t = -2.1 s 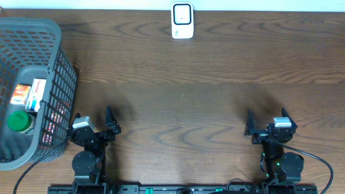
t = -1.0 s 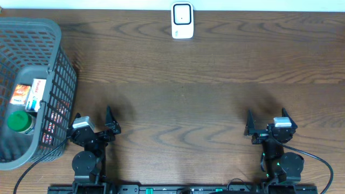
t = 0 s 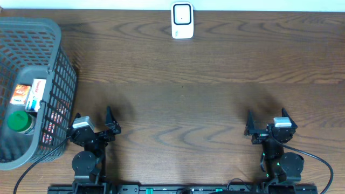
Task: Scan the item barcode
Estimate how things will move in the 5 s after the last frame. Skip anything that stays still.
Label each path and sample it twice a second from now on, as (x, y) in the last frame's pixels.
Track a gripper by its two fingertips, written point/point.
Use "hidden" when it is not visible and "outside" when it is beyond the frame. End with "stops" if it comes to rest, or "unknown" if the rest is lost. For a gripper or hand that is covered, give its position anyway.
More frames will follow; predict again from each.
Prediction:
robot's left gripper: (81, 114)/(107, 107) (81, 114)/(107, 107) (90, 112)/(117, 109) (95, 104)/(125, 105) (77, 79)/(110, 75) outside/(7, 92) (0, 134)/(9, 103) (12, 136)/(22, 109) (12, 136)/(21, 110) (16, 137)/(25, 112) (22, 138)/(30, 115)

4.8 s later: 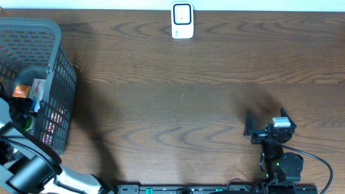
green-lidded jar: (22, 123) (23, 123) (16, 119) (30, 85) (108, 70) (162, 89) hidden hidden (162, 95) stops
robot's left gripper: (17, 137)/(26, 112) (23, 135)/(29, 118) (14, 130)/(20, 112) (20, 93)/(21, 73) (105, 74)/(115, 59) (151, 89)/(168, 83) (154, 103)/(165, 91) (156, 107)/(170, 88) (122, 82)/(153, 81) outside/(20, 53) (3, 100)/(22, 75)

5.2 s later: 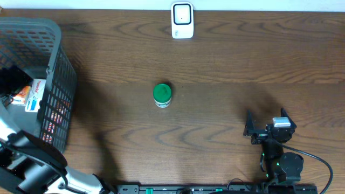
robot's left gripper: (6, 103)/(29, 83) (19, 105)/(46, 95) (27, 110)/(52, 101) (24, 108)/(50, 99) (28, 111)/(52, 99) (38, 113)/(59, 98) (26, 111)/(51, 99) (24, 103)/(50, 97) (27, 101)/(53, 96) (33, 100)/(57, 94) (39, 97)/(53, 94)

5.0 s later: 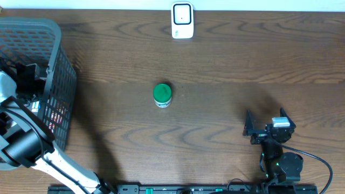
white Panadol box: (40, 95) (42, 94) (42, 94) (42, 94) (42, 94) (38, 90) (32, 84) (13, 73) (58, 53) (121, 66) (183, 80)
robot's left gripper: (39, 97)/(53, 94) (41, 98)/(55, 94) (13, 85)/(42, 76) (30, 95)/(54, 87) (41, 98)/(55, 94) (44, 99)/(55, 96) (22, 89)/(36, 84) outside/(15, 68) (45, 54)/(60, 52) (147, 58)/(159, 65) (208, 65)/(217, 73)

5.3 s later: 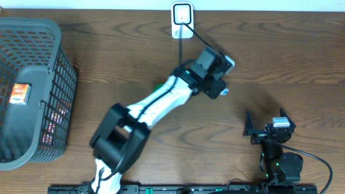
white Panadol box: (221, 88) (208, 96) stops
red wrapped snack bar: (55, 122) (55, 122) (55, 122) (55, 122) (55, 122) (55, 122) (55, 122) (54, 122) (53, 122) (46, 117) (44, 117)
robot's left gripper: (215, 80)/(224, 88) (193, 91)/(207, 103) (191, 72)/(208, 86) (23, 65)/(60, 48) (1, 119)/(13, 86) (31, 135)/(36, 107) (49, 133)/(40, 111) (52, 130)/(40, 109) (48, 125)/(43, 116) (36, 110)/(32, 104) (13, 121)/outside

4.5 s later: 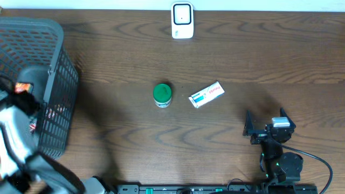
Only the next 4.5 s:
red wrapped snack bar: (46, 117) (44, 117) (44, 117) (44, 117) (36, 95) (26, 73) (89, 71) (157, 88) (179, 102) (185, 95)
robot's left gripper: (36, 110)/(32, 104) (13, 121)/outside (36, 127)/(27, 108) (38, 123)/(35, 116) (38, 110)/(36, 108) outside (71, 61)/(72, 59) (168, 79)/(170, 79) (182, 91)/(185, 92) (183, 82)/(185, 83)

